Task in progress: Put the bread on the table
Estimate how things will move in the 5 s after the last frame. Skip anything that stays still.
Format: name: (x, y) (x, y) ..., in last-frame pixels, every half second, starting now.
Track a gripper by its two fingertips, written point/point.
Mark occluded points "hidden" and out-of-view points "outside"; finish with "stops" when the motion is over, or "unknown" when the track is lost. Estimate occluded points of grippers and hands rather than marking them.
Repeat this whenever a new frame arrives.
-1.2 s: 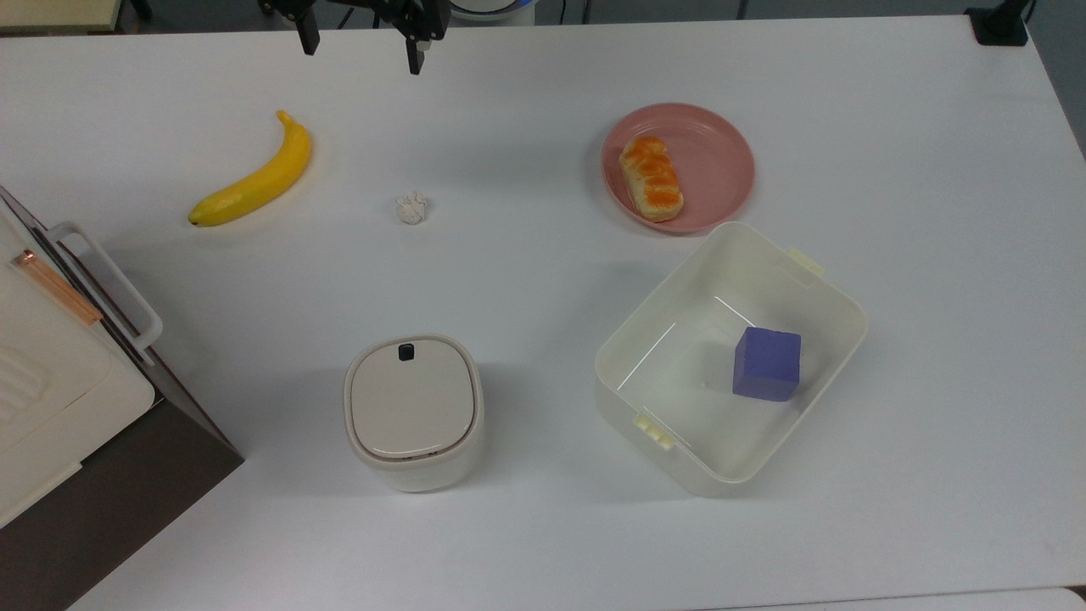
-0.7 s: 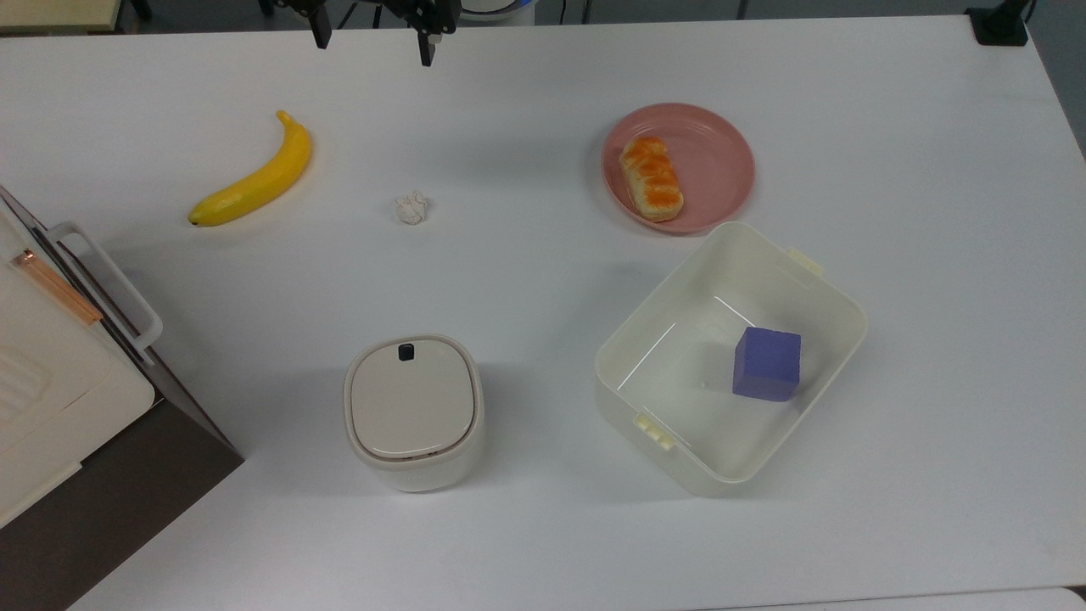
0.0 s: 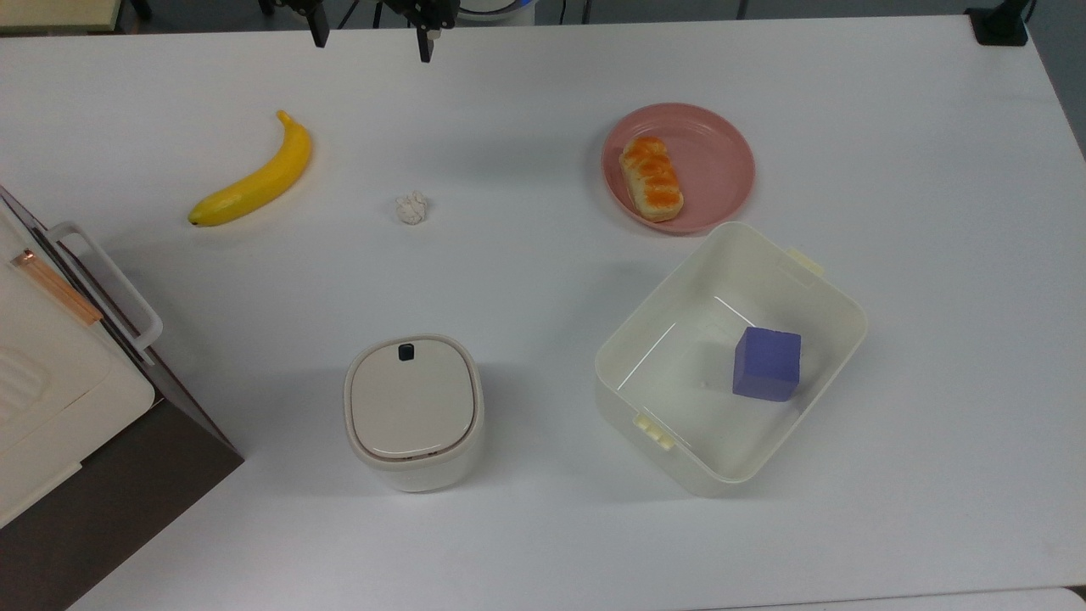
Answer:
golden bread roll: (652, 178) (652, 178) (652, 178) (652, 178) (652, 178) (652, 178) (644, 181) (664, 182) (596, 195) (544, 205) (579, 197)
gripper: (327, 39)/(422, 54) (425, 92)/(511, 99) (530, 128)/(597, 147) (614, 125)/(682, 135) (647, 139)/(710, 141) (622, 162)/(684, 166) (631, 174)/(653, 176) (655, 173)/(664, 173) (599, 192)/(607, 192) (530, 192)/(537, 192) (562, 194)/(569, 193)

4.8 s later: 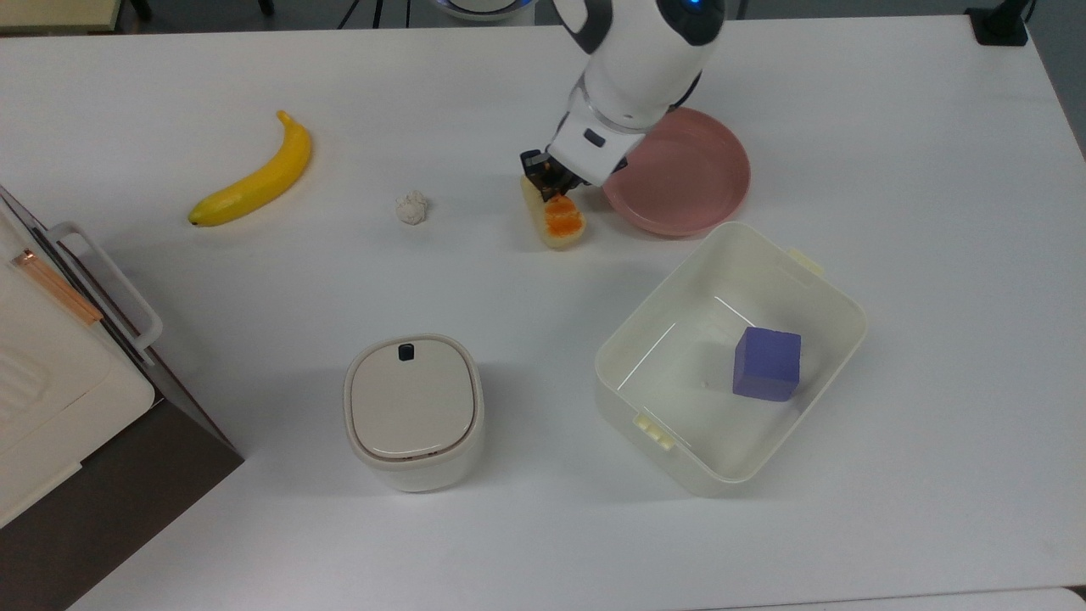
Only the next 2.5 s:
golden bread roll: (553, 205) (628, 180) (594, 186) (535, 192) stops
pink plate: (674, 171) (712, 150) (723, 144) stops
gripper: (546, 195)/(553, 194) (629, 170)/(635, 170) (576, 184)/(582, 184) (516, 178)/(552, 178) (420, 143)/(503, 164) (338, 60)/(431, 76)

